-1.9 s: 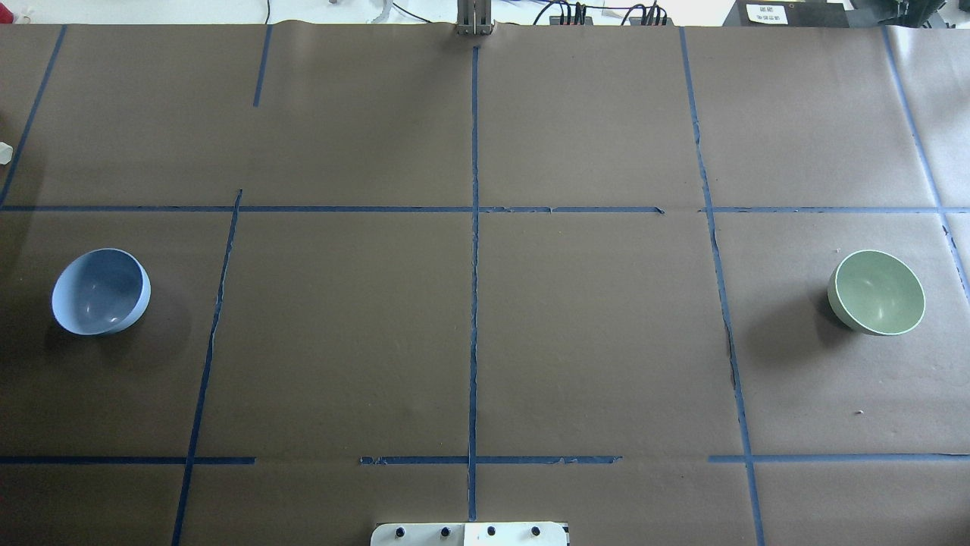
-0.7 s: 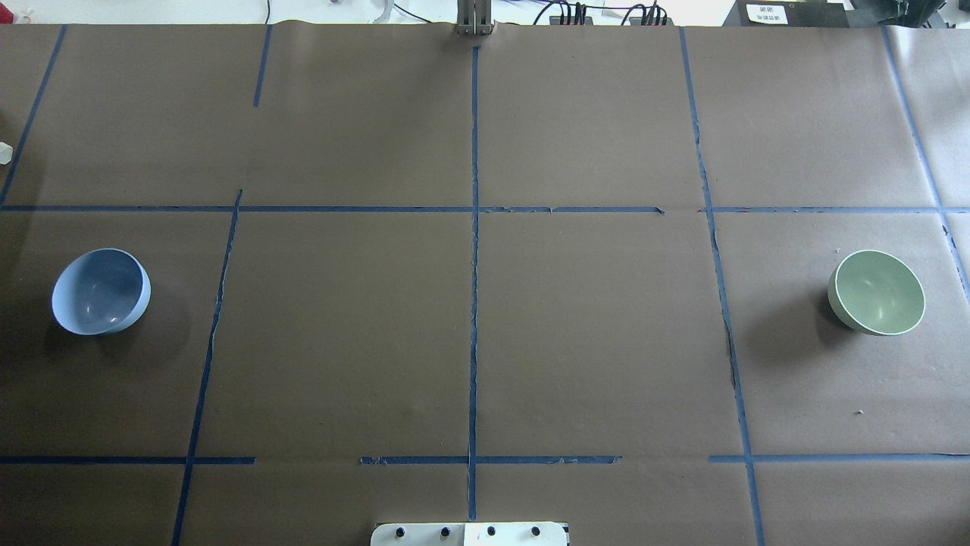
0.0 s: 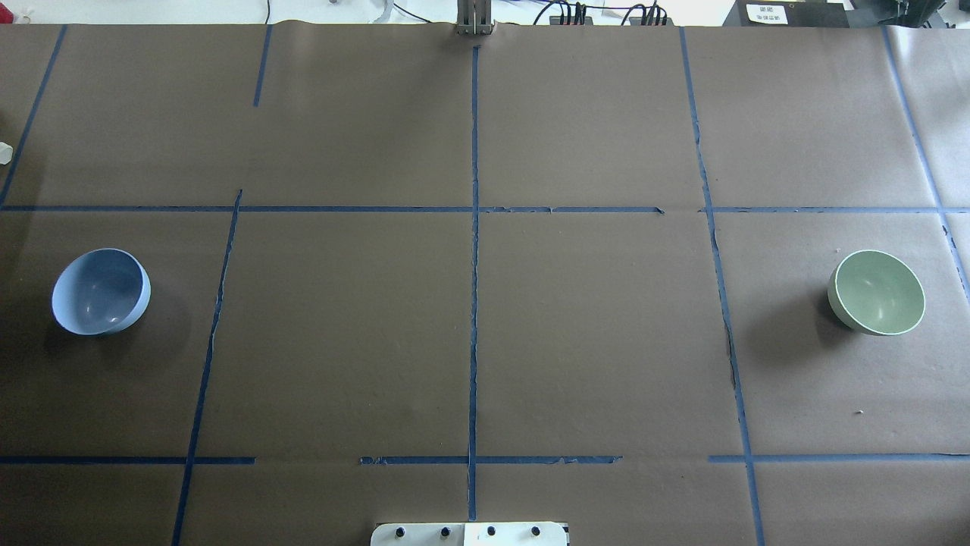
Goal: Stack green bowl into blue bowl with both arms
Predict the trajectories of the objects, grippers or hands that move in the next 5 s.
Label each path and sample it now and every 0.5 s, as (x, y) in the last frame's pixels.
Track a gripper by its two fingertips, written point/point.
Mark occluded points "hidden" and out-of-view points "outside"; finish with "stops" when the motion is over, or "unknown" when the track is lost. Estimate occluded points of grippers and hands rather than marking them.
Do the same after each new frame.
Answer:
blue bowl: (102, 291) (102, 291) (102, 291) (102, 291) (102, 291) (102, 291) (104, 300) (188, 255) (360, 239) (465, 284) (479, 302)
robot's left gripper: outside outside outside outside/(16, 263) (23, 291)/(70, 288) (46, 303)/(88, 302) (70, 304)/(78, 303) (157, 271)/(159, 270) (334, 259)/(336, 258) (424, 305)/(426, 304) (436, 323)/(441, 321)

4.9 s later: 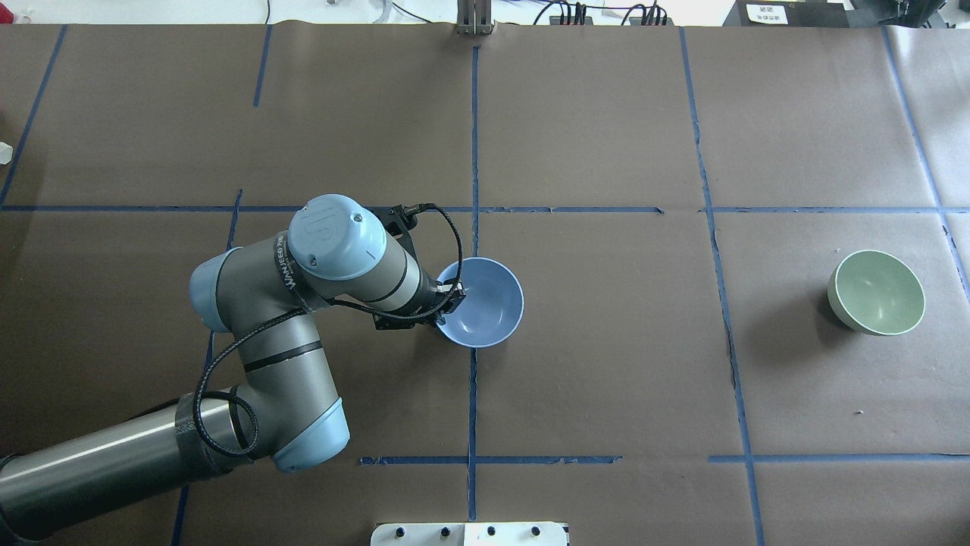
green bowl: (876, 293) (876, 293) (876, 293) (876, 293) (876, 293) (876, 293) (858, 277) (802, 225) (678, 168) (553, 198) (488, 250)
robot's left gripper: (437, 322)/(440, 321) (410, 302)/(437, 290) (313, 240)/(369, 211) (156, 225)/(230, 209) (52, 211)/(133, 204) (42, 207)/(123, 201) (29, 208)/(111, 201) outside/(47, 217) outside outside outside
robot's right gripper: outside outside outside (940, 231)/outside (884, 269)/(934, 279) (889, 284)/(935, 294) (894, 290)/(901, 292) (837, 241)/(839, 242) (709, 178)/(712, 180) (565, 219)/(568, 220) (524, 261)/(526, 262)

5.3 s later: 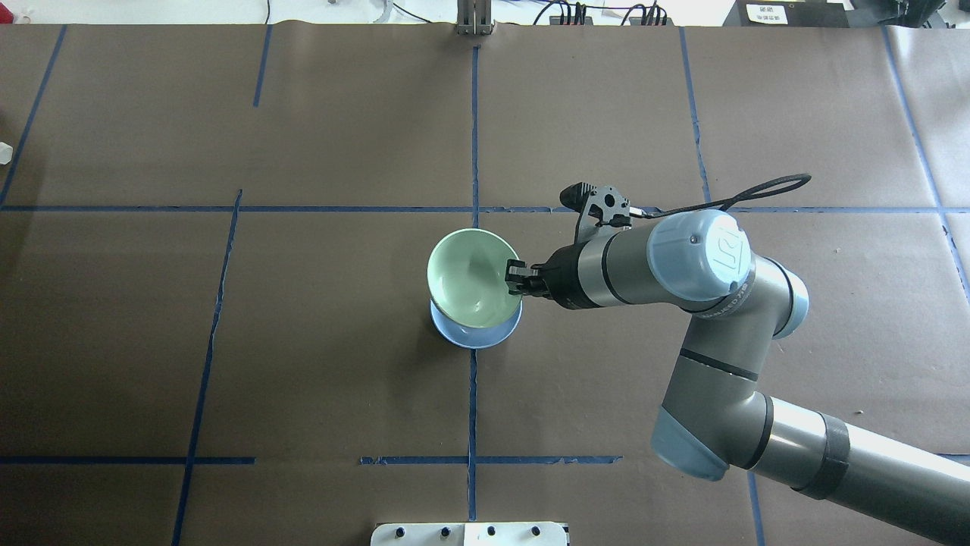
green bowl: (474, 278) (472, 301) stops
robot's right gripper: (514, 285)/(516, 286) (505, 293)/(526, 298) (507, 268)/(558, 282) (575, 222)/(630, 232) (714, 205)/(768, 201) (872, 199)/(922, 191) outside outside outside outside outside

